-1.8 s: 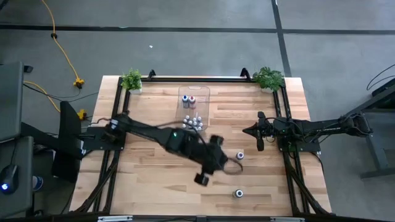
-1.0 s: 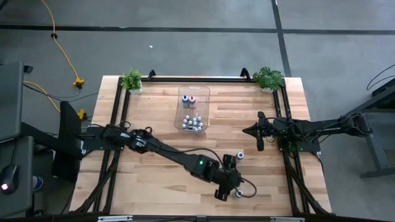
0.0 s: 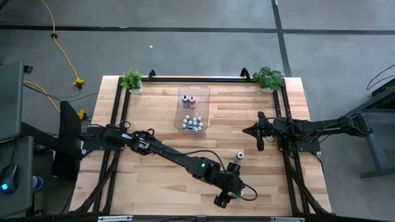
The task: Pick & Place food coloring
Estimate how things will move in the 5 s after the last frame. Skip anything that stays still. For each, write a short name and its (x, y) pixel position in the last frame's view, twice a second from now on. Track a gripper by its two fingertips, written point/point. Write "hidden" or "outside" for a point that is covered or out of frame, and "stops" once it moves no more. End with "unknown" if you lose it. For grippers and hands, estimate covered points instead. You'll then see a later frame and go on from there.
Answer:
left gripper: (231, 197)/(239, 181) (232, 199)/(240, 184) (234, 201)/(241, 186) (234, 200)/(241, 187) (235, 199)/(240, 189) (235, 198)/(239, 189) (232, 194)/(236, 185) (215, 176)/(219, 168) (211, 143)/(210, 136) (208, 115)/(204, 108) (209, 105)/(206, 98)

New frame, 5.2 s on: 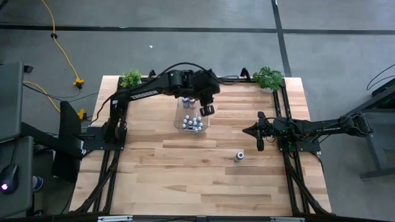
left gripper: (210, 101)/(207, 93) (208, 103)/(208, 95) (205, 104)/(207, 96) (201, 104)/(205, 96) (199, 105)/(204, 97) (199, 105)/(204, 97) (200, 105)/(204, 96) (204, 101)/(205, 91) (211, 96)/(207, 85) (221, 104)/(220, 90) (228, 123)/(229, 109)

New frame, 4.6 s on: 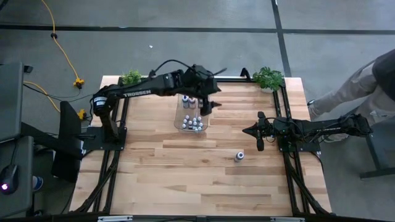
left gripper: (222, 105)/(222, 91) (229, 126)/(231, 112) (236, 147)/(239, 133) (236, 156)/(240, 141) (237, 158)/(241, 144) (239, 159)/(242, 146) (239, 160)/(243, 147) (239, 160)/(243, 147) (238, 160)/(243, 147) (238, 159)/(242, 145) (238, 162)/(243, 149)

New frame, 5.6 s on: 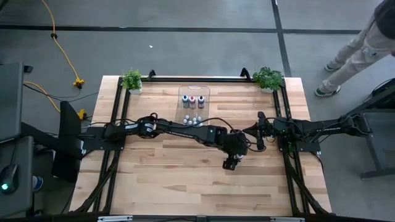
left gripper: (237, 163)/(243, 150) (237, 163)/(243, 150) (238, 163)/(243, 150) (238, 163)/(242, 150) (238, 163)/(242, 150) (238, 163)/(241, 151) (238, 162)/(241, 151) (238, 162)/(241, 151) (238, 161)/(240, 152) (237, 157)/(239, 148) (227, 142)/(227, 133)

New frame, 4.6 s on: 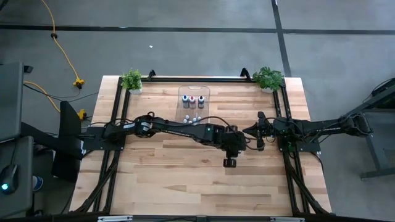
purple food coloring bottle: (238, 151) hidden hidden hidden hidden (203, 102) (203, 105) (203, 107) stops
left gripper: (236, 156)/(238, 147) (225, 138)/(224, 129) (205, 124)/(200, 117) (202, 116)/(197, 109) (204, 109)/(199, 103) (206, 105)/(200, 99) (206, 108)/(200, 102) (206, 110)/(200, 104) (205, 112)/(199, 106) stops

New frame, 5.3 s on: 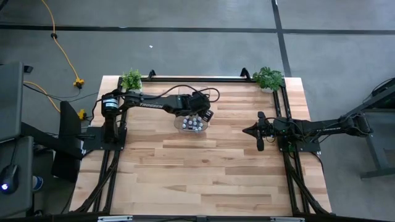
left gripper: (207, 114)/(196, 105) (198, 113)/(188, 103) (189, 112)/(180, 102) (180, 112)/(172, 101) (169, 123)/(168, 112) (159, 125)/(159, 113) (151, 126)/(152, 114) (156, 120)/(155, 113) (157, 123)/(157, 121) stops

